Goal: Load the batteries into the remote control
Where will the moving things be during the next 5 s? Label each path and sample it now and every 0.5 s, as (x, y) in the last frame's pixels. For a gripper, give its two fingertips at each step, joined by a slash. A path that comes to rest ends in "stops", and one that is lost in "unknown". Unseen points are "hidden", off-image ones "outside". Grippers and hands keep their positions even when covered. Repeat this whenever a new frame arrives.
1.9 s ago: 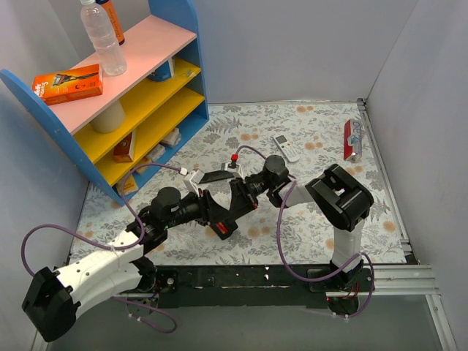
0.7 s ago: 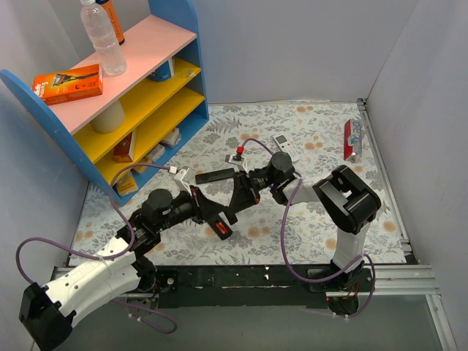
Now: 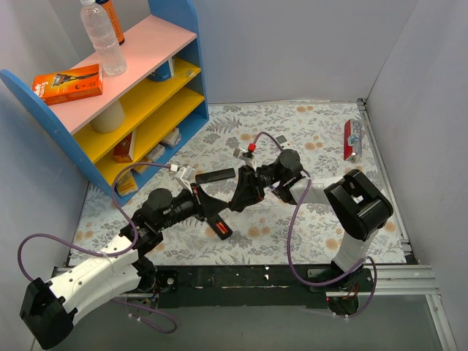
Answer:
robot's left gripper: (227, 203)/(228, 203) (220, 205)/(224, 206) (223, 204)/(228, 206) (226, 202)/(229, 204) (227, 203)/(230, 204) (232, 204)/(234, 205) (233, 208)/(236, 210) (233, 209)/(234, 210) (230, 205)/(231, 206) (228, 205)/(229, 205) (227, 202)/(228, 202)
robot's right gripper: (229, 208)/(229, 207) (227, 203)/(227, 203) (229, 207)/(229, 207) (229, 208)/(229, 208) (229, 209)/(229, 209) (231, 211)/(231, 211) (233, 214)/(233, 214) (233, 215)/(233, 215) (233, 216)/(231, 212) (234, 215)/(233, 203) (233, 212)/(235, 194)

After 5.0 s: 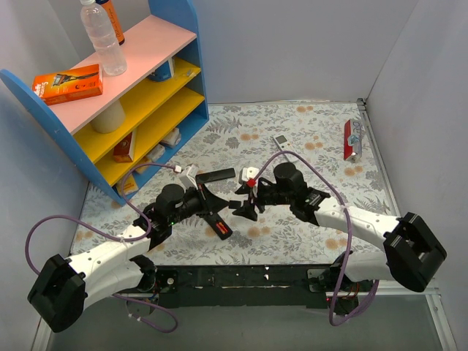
black remote control: (213, 219) (213, 219) (213, 219) (213, 219) (213, 219) (215, 218) (220, 217) (224, 216) stops
black battery cover: (233, 205) (231, 203) (228, 204) hidden hidden hidden hidden (243, 220) stops
robot's left gripper: (227, 202)/(228, 202) (226, 201)/(227, 200) (225, 201)/(227, 201) (197, 188)/(213, 184) (191, 208)/(212, 197) (198, 221)/(217, 204) (220, 222)/(236, 204) (217, 216)/(232, 198) (199, 209)/(215, 191) (202, 212)/(218, 194) (202, 216)/(218, 199)
robot's right gripper: (232, 212)/(234, 193) (226, 211)/(229, 196) (227, 208)/(229, 200) (220, 215)/(223, 208) (237, 206)/(242, 201) (250, 204)/(256, 200) (251, 203)/(257, 199) (244, 217)/(248, 212) (239, 221)/(243, 215) (235, 218)/(240, 213) (237, 218)/(242, 213)

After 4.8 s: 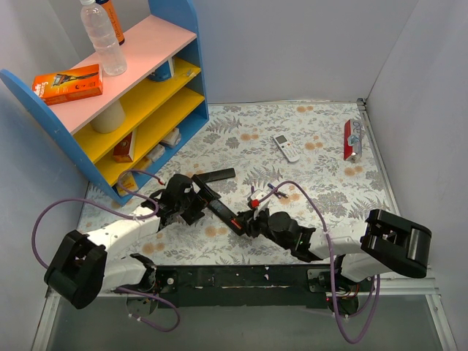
black battery cover: (242, 221) (244, 220) (245, 218) (244, 214) (241, 216) (238, 217) (236, 217) (239, 214) (244, 212) (246, 213) (248, 215)
robot's left gripper: (203, 213)/(219, 195) (200, 215)/(218, 199) (209, 209)/(226, 197) (212, 207)/(221, 200) (212, 207)/(220, 199) (211, 207)/(219, 198) (203, 194)/(205, 191) (192, 206)/(205, 189) (207, 223)/(223, 207) (226, 218)/(242, 204) (220, 206)/(235, 190)
robot's right gripper: (236, 218)/(241, 213) (237, 218)/(243, 213) (241, 213)/(247, 208) (240, 210)/(246, 205) (233, 213)/(238, 208) (231, 213)/(236, 208) (231, 215)/(236, 209) (232, 211)/(237, 205) (241, 207)/(247, 202) (247, 204)/(253, 199) (245, 212)/(249, 206)

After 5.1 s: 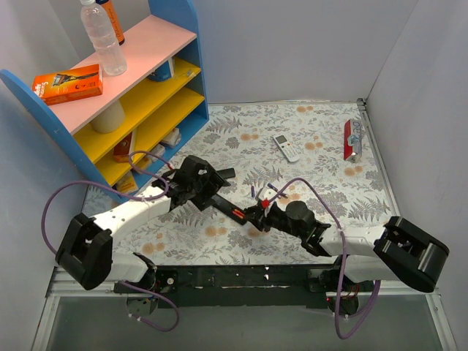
black battery cover: (248, 215) (246, 215) (244, 215) (243, 215) (242, 215) stops
robot's left gripper: (214, 201)/(228, 184) (202, 203)/(217, 187) stops
robot's right gripper: (244, 215)/(247, 209) (240, 216)/(243, 210) (239, 214)/(243, 209) (236, 212)/(240, 206) (236, 214)/(240, 208) (237, 212)/(241, 206) (236, 213)/(239, 207) (235, 213)/(239, 207) (234, 214)/(239, 207) (233, 217)/(240, 207) (226, 203)/(232, 195)

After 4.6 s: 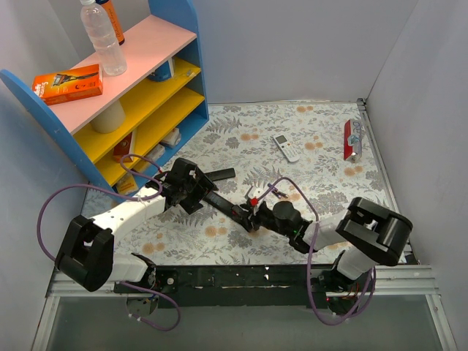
robot's left gripper: (201, 205)/(216, 188) (200, 205)/(215, 189) (199, 207)/(214, 191) (198, 206)/(213, 191) (198, 206)/(213, 191) (198, 206)/(213, 191) (198, 206)/(213, 191) (198, 206)/(213, 191) (198, 205)/(213, 189) (181, 186)/(200, 171) (141, 176)/(163, 165)
robot's right gripper: (232, 216)/(239, 205) (227, 201)/(233, 195) (231, 211)/(235, 205) (231, 211)/(236, 205) (230, 209)/(237, 202) (232, 209)/(236, 204) (231, 210)/(234, 206) (234, 207)/(237, 203) (230, 207)/(234, 204) (247, 185)/(262, 177) (300, 168)/(327, 168)

